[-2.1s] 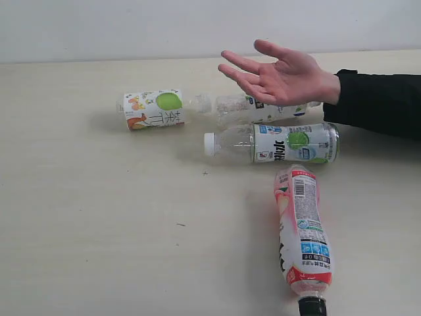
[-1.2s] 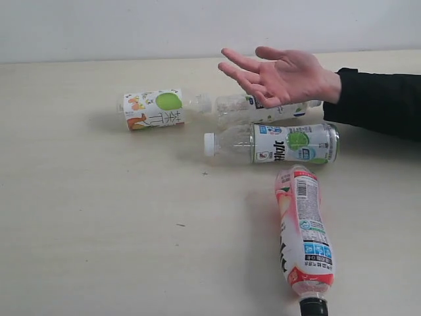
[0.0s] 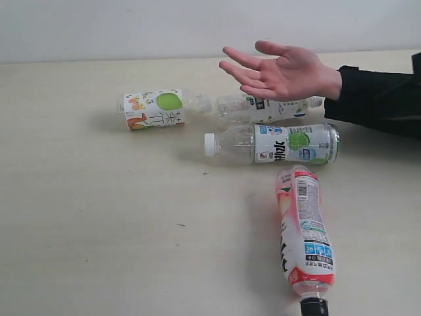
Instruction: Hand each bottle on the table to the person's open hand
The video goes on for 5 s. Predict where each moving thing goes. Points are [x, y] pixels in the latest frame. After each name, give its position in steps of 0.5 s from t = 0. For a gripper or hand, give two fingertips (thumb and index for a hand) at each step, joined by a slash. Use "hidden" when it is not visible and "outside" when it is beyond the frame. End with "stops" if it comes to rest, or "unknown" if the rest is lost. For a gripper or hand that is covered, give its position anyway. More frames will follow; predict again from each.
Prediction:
pink-labelled bottle with black cap: [305, 238] [307, 238] [306, 238] [306, 238] [324, 237] [343, 230] [340, 131] [308, 77] [289, 86] [289, 88] [286, 82]
person's hand: [256, 45]/[224, 49] [266, 32]/[224, 43] [262, 43]/[223, 47] [257, 46]/[222, 49] [258, 45]/[223, 50] [257, 46]/[224, 51] [258, 50]/[224, 59] [273, 56]/[226, 63] [291, 62]/[231, 64] [293, 63]/[233, 67] [297, 60]/[226, 72]
robot's right gripper: [382, 111]/[382, 111] [340, 188]/[341, 188] [314, 217]/[352, 212] [284, 212]/[335, 211] [293, 231]/[328, 229] [307, 229]/[343, 223] [301, 107]/[341, 102] [257, 65]/[290, 58] [259, 89]/[288, 79] [262, 89]/[290, 78] [251, 90]/[301, 68]

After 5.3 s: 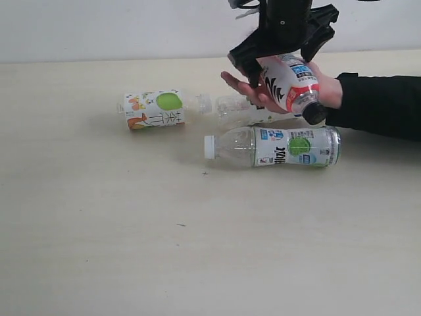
pink-labelled bottle with black cap: [285, 78] [283, 72] [282, 66] [330, 9] hidden hidden hidden hidden hidden hidden hidden
person's hand: [299, 58]/[222, 74] [293, 45]/[222, 72] [292, 37]/[223, 68] [329, 3]/[297, 13] outside outside outside outside outside [305, 6]/[256, 19] [266, 27]/[224, 53]
robot's right gripper: [255, 85]/[306, 61] [273, 24]/[324, 6] outside outside outside outside outside outside stops

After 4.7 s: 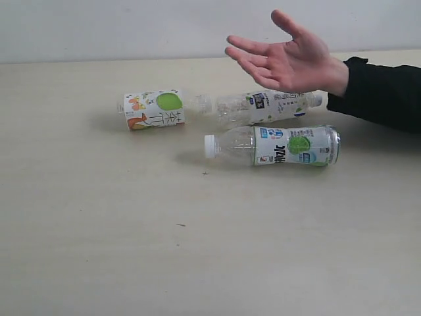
person's hand: [274, 13]/[228, 38] [261, 36]/[221, 63] [258, 47]/[220, 65] [259, 40]/[219, 55] [258, 37]/[222, 51] [259, 36]/[221, 52] [261, 36]/[219, 53] [260, 36]/[220, 54] [259, 37]/[220, 54] [258, 41]/[220, 54] [257, 46]/[220, 55]
robot's right gripper: outside outside outside outside [330, 128]/[356, 104] [313, 155]/[324, 113] [302, 156]/[301, 110] [294, 163]/[299, 120] [289, 167]/[287, 119] [281, 174]/[279, 128] [273, 175]/[272, 131]

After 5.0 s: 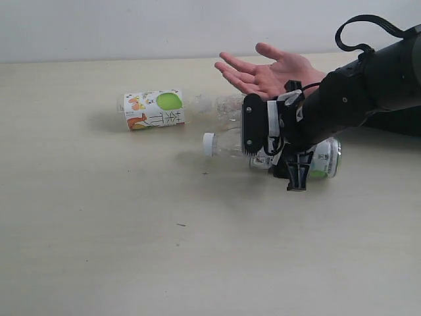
clear bottle with lime label: [274, 151] [274, 152] [274, 153] [282, 151] [343, 118] [342, 90] [288, 83] [272, 92] [270, 91] [282, 68] [293, 45]
clear bottle with white and blue label: [268, 107] [268, 107] [268, 107] [268, 107] [268, 107] [268, 107] [267, 106] [266, 99] stops
person's hand: [257, 46]/[220, 55] [257, 46]/[220, 55] [257, 46]/[220, 55] [257, 46]/[220, 55] [257, 48]/[220, 59] [262, 57]/[223, 65] [273, 68]/[228, 72] [287, 76]/[228, 80] [291, 77]/[224, 81] [297, 45]/[241, 52] [302, 14]/[258, 23]
robot's right gripper: [273, 175]/[272, 131] [271, 173]/[272, 129] [271, 180]/[273, 137] [268, 174]/[276, 143] [309, 154]/[343, 130] [324, 90]/[369, 73] [255, 87]/[288, 74] [247, 96]/[277, 84] [240, 100]/[283, 82] [254, 81]/[302, 62] [297, 50]/[330, 40]

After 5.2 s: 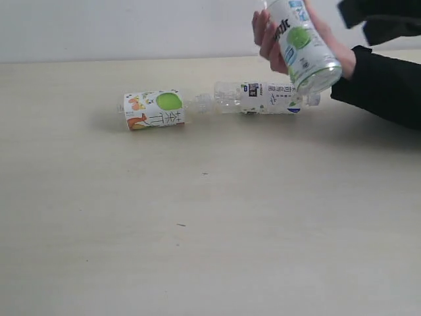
person's hand: [305, 1]/[264, 11] outside outside outside outside outside [247, 70]/[207, 93] [249, 66]/[205, 89] [250, 66]/[205, 88] [249, 68]/[206, 88] [248, 70]/[205, 90]
robot's right gripper: [376, 38]/[379, 38] outside outside outside outside outside outside outside outside outside [263, 38]/[272, 33]

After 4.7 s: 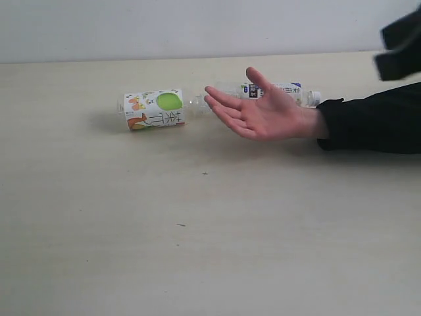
tea bottle with orange and green cartoon label: [162, 109] [162, 109] [162, 109] [162, 109] [162, 109] [162, 109] [162, 109] [162, 109] [160, 99] [157, 89] [155, 82]
person's hand: [249, 69]/[206, 88] [250, 68]/[206, 90] [257, 63]/[203, 98] [260, 61]/[199, 110] [258, 63]/[200, 115] [257, 66]/[201, 113] [257, 66]/[203, 107] [257, 72]/[205, 103] [257, 70]/[206, 101] [257, 68]/[207, 100] [257, 66]/[208, 99]
robot's right gripper: [379, 40]/[379, 40] [233, 43]/[248, 30] [183, 68]/[192, 35] [181, 104]/[179, 65] [174, 119]/[171, 77] [173, 122]/[170, 80] [173, 122]/[170, 80] [175, 134]/[173, 93] [175, 134]/[174, 94] [174, 128]/[173, 96] [164, 91]/[169, 57]

